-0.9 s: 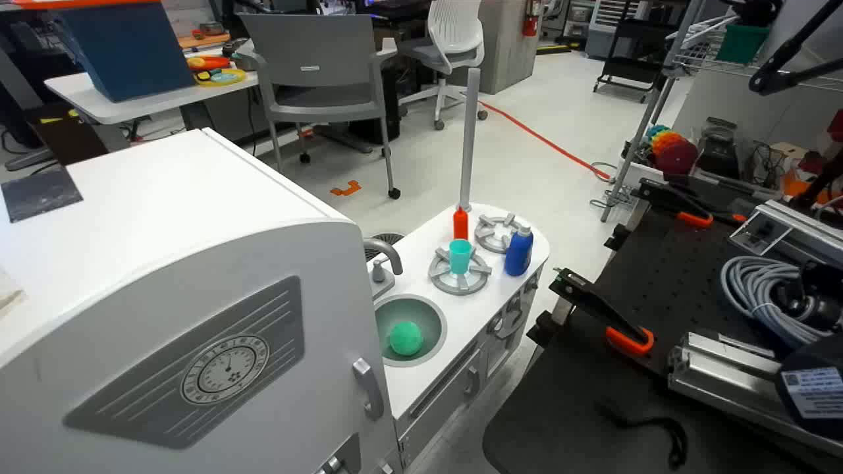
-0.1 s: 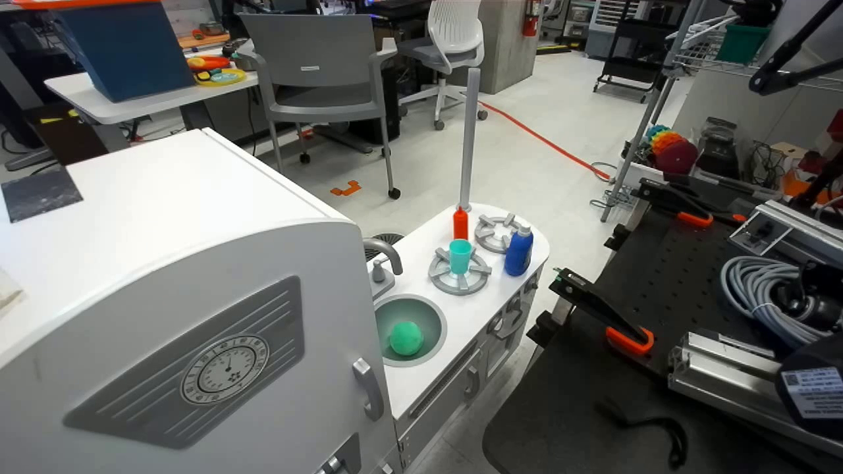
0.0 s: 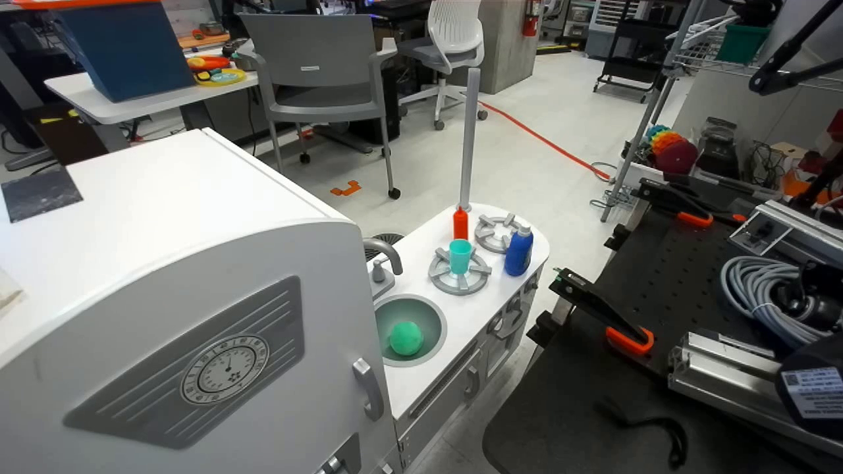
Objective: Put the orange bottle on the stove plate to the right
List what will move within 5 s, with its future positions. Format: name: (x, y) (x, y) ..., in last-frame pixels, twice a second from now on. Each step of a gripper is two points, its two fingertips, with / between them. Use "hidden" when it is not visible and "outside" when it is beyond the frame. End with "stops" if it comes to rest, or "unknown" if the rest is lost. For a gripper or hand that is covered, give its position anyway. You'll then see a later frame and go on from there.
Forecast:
gripper: outside outside outside (666, 31)/(624, 37) (597, 92)/(554, 104) (541, 154)/(502, 166) (502, 180)/(466, 191) (485, 199)/(449, 211) (477, 210)/(443, 222) (471, 220)/(448, 228) (466, 221)/(451, 226)

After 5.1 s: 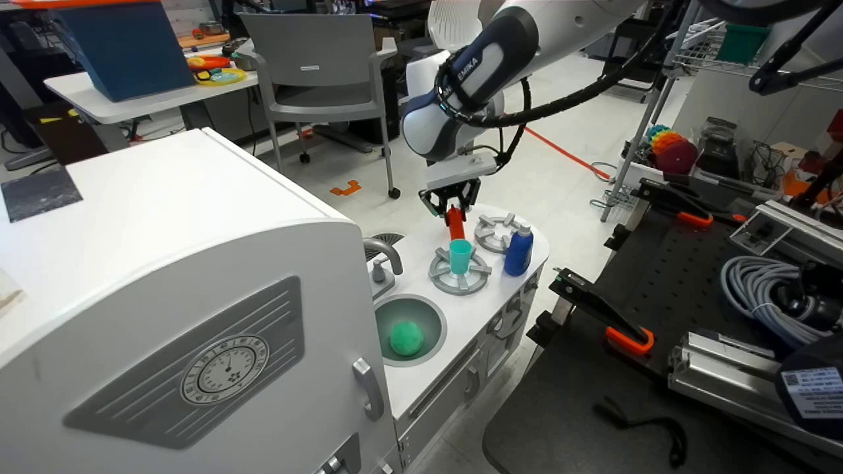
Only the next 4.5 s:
orange bottle: (456, 225) (464, 226) (471, 226) (485, 216) (502, 201) (504, 205) (501, 216) stops
gripper: (464, 220)/(449, 224) (471, 222)/(456, 226) (479, 224)/(464, 226) (499, 215)/(483, 216) (512, 198)/(496, 198) (515, 203)/(500, 203) (510, 213)/(495, 213) (518, 220)/(489, 221) (517, 217)/(480, 224) (534, 216)/(495, 228)

